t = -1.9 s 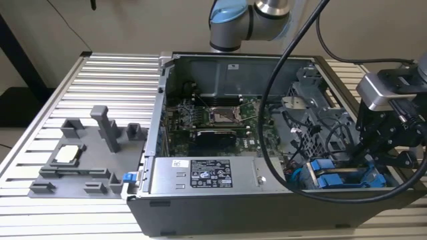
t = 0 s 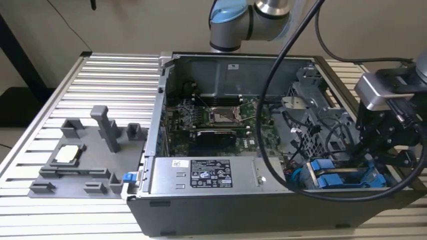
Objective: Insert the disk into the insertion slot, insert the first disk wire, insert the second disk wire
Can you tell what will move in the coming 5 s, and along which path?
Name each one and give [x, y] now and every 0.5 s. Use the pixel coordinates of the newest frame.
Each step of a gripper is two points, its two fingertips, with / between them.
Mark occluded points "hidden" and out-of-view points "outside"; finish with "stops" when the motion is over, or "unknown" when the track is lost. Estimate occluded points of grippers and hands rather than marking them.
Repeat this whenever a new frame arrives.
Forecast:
gripper: [356, 153]/[359, 158] [356, 154]/[359, 158] [356, 154]/[358, 159] [355, 155]/[357, 160] [353, 157]/[356, 161] [353, 156]/[356, 162] [355, 151]/[360, 160] [360, 146]/[365, 155] [366, 139]/[372, 147] [369, 136]/[374, 145] [367, 134]/[373, 142]

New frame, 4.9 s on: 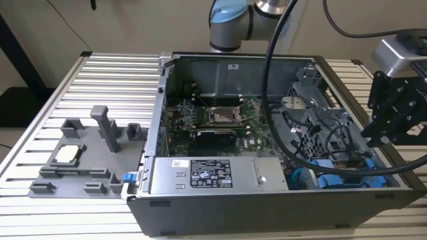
gripper: [368, 135]/[374, 144] [364, 130]/[370, 138] [361, 125]/[366, 134] [358, 122]/[363, 130] [354, 122]/[359, 130] [344, 122]/[349, 130] [333, 122]/[338, 130] [324, 122]/[328, 130] [322, 122]/[326, 130] [319, 121]/[323, 129] [318, 123]/[322, 130]

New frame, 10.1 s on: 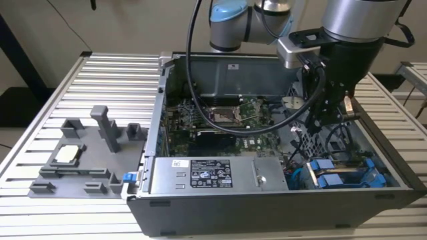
black disk cable with connector: [304, 124] [306, 126] [308, 128] [311, 131] [315, 134] [319, 135] [321, 136] [323, 136] stops
gripper: [312, 126]/[313, 129] [312, 127]/[314, 130] [316, 133]/[318, 136] [322, 140]/[324, 143] [328, 145]/[331, 148] [334, 146]/[337, 149] [339, 148]/[342, 151] [342, 149]/[345, 152] [346, 150]/[348, 153] stops

